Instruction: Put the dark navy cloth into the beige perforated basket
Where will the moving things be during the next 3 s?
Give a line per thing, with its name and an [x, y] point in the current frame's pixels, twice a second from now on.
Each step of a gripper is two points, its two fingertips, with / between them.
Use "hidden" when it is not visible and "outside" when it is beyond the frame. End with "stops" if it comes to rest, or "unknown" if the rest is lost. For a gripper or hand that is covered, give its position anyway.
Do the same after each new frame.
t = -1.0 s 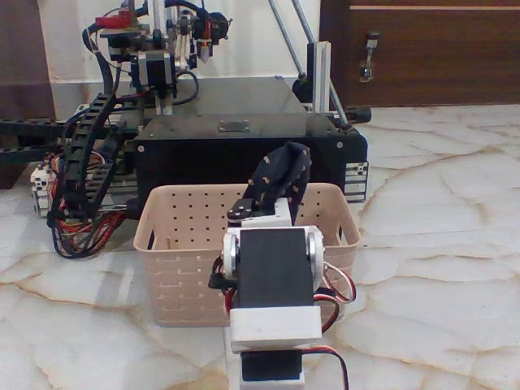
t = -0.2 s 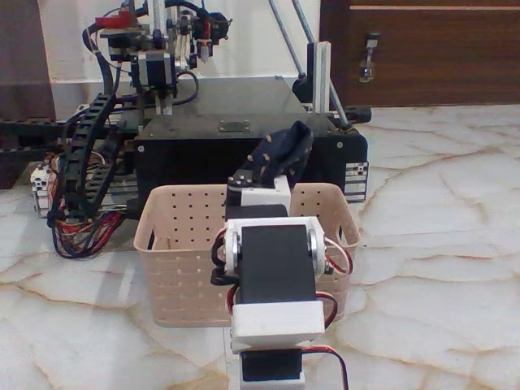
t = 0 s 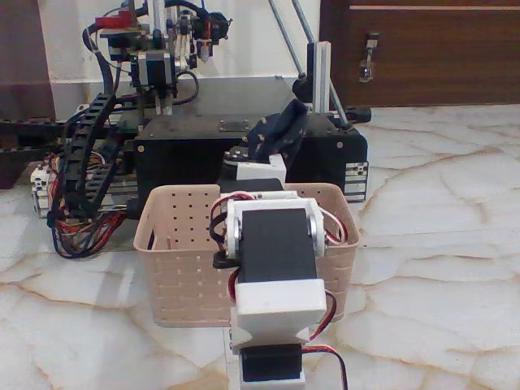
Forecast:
dark navy patterned cloth: [272, 141] [253, 102] [238, 126] [241, 201] [242, 246] stops
robot gripper: [275, 148]/[261, 148] [256, 106]/[244, 106] [248, 105]/[234, 114] [256, 133]/[230, 149] [262, 142]/[230, 161] [268, 142]/[245, 156] [278, 202]/[260, 197]

